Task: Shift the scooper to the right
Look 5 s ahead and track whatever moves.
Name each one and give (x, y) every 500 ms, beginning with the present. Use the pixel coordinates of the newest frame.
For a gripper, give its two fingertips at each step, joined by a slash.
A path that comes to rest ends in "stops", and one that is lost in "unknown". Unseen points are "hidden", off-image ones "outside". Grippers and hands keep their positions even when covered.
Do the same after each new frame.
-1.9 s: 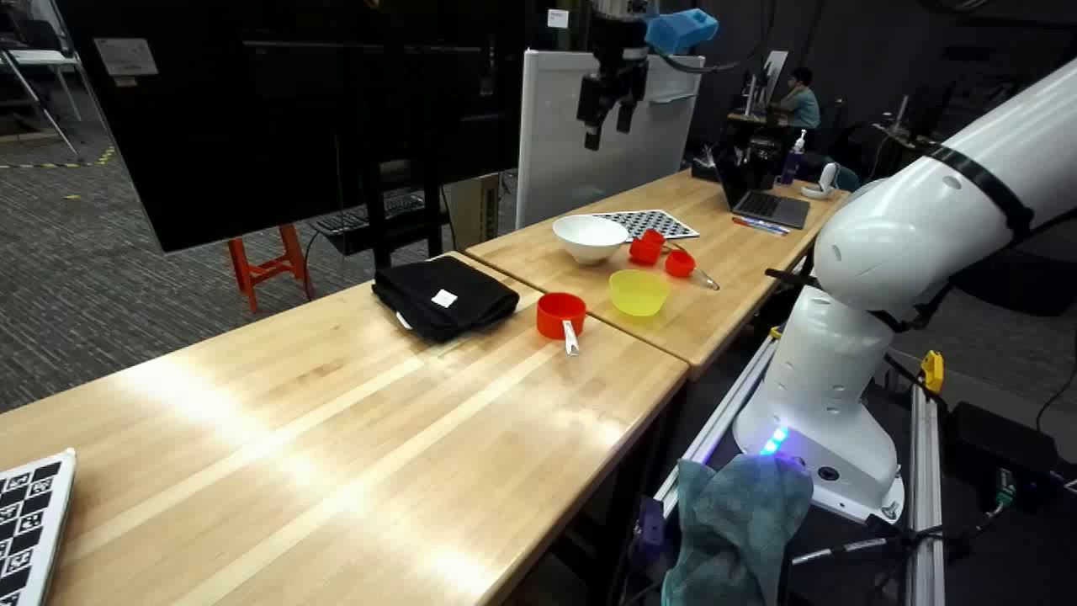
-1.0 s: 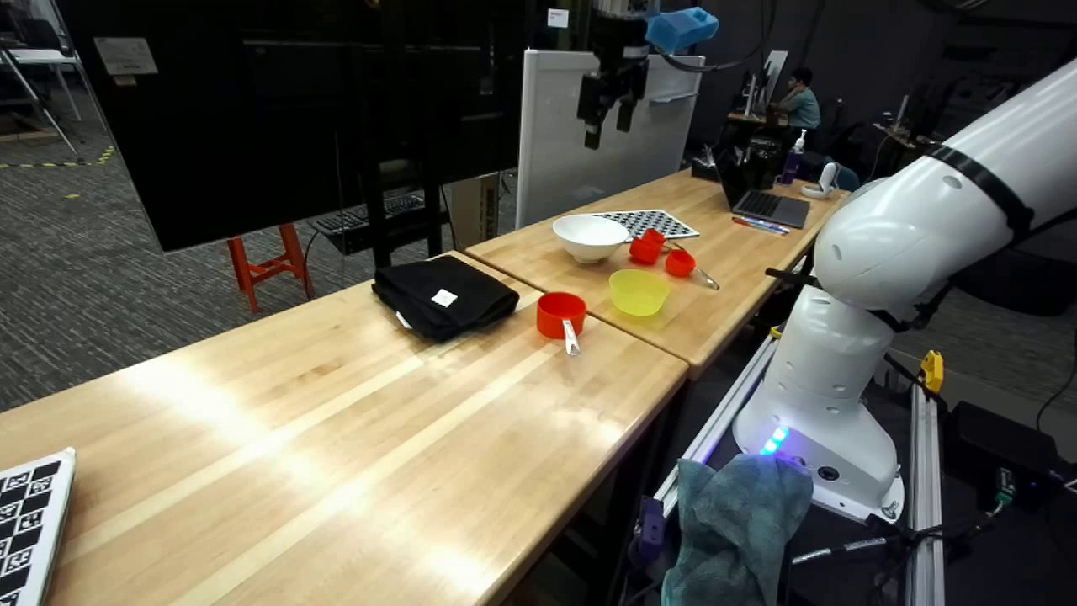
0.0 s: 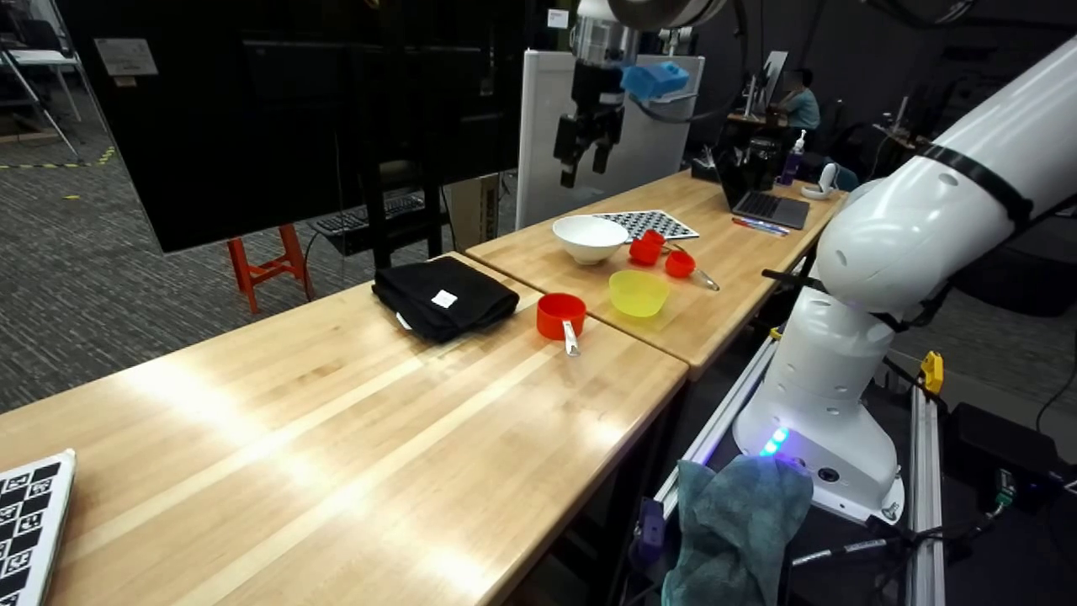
gripper: (596, 173)/(568, 186) (582, 212)/(554, 225) (569, 244)/(542, 258) (566, 265)/(539, 281) (570, 281)/(540, 299) (568, 294)/(538, 312) (566, 306)/(536, 325) (565, 318)/(536, 337) (555, 330)/(542, 340) (546, 331)/(544, 332) (543, 324)/(542, 325)

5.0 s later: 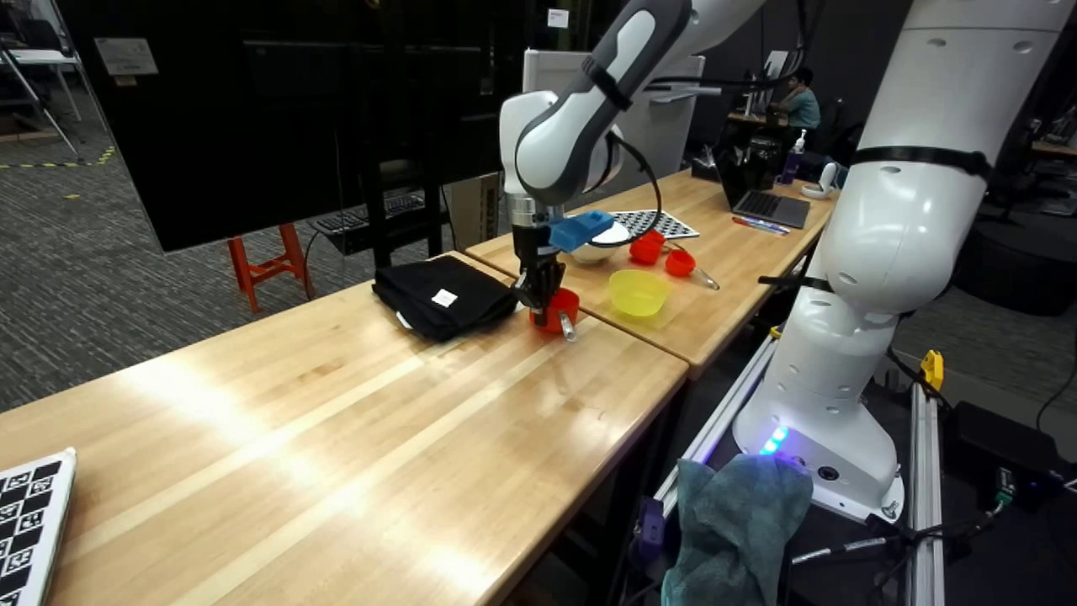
large red measuring scoop: (555, 313) (554, 285) (559, 259) (580, 245) (607, 232) (623, 231) (637, 235) (665, 234) (695, 230) (717, 227) (722, 226)
gripper: (543, 324)/(542, 325) (541, 298)/(540, 299) (544, 271)/(543, 272) (563, 257)/(562, 257) (592, 243)/(591, 243) (609, 241)/(607, 242) (620, 244)/(618, 245) (647, 248)/(645, 248) (679, 238)/(678, 239) (705, 237)/(704, 237) (716, 236)/(715, 236)

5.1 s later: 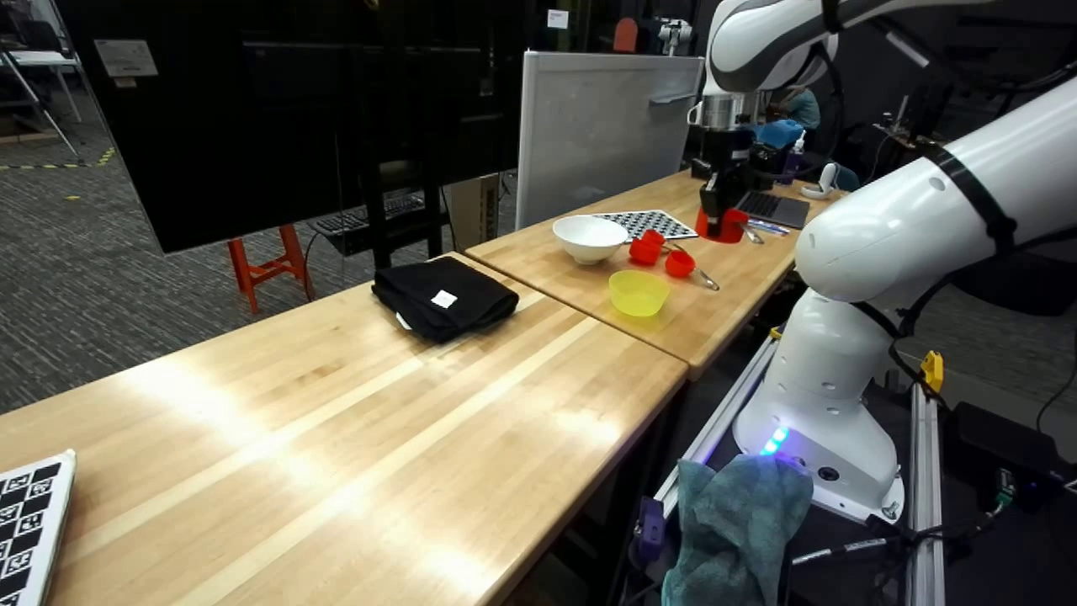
large red measuring scoop: (722, 226) (705, 232) (718, 232) (724, 235) (725, 240) (729, 239) (729, 242) stops
gripper: (714, 235)/(713, 235) (699, 241)/(699, 242) (710, 246)/(710, 246) (729, 245)/(729, 246) (727, 252)/(727, 252) (733, 250)/(733, 251) (732, 250)/(732, 251) (732, 251)/(732, 252) (730, 256)/(731, 257) (726, 249)/(729, 257) (725, 230)/(729, 244)

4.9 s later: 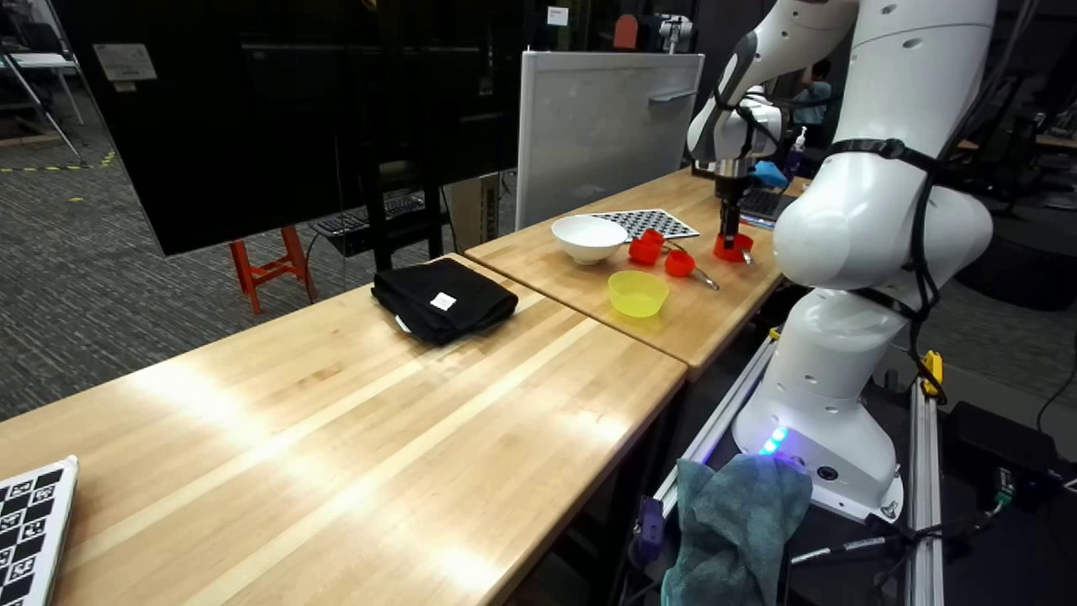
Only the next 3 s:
gripper: (725, 233)/(729, 247) (726, 213)/(728, 227) (719, 200)/(718, 212) (713, 190)/(708, 202) (705, 189)/(697, 201) stops

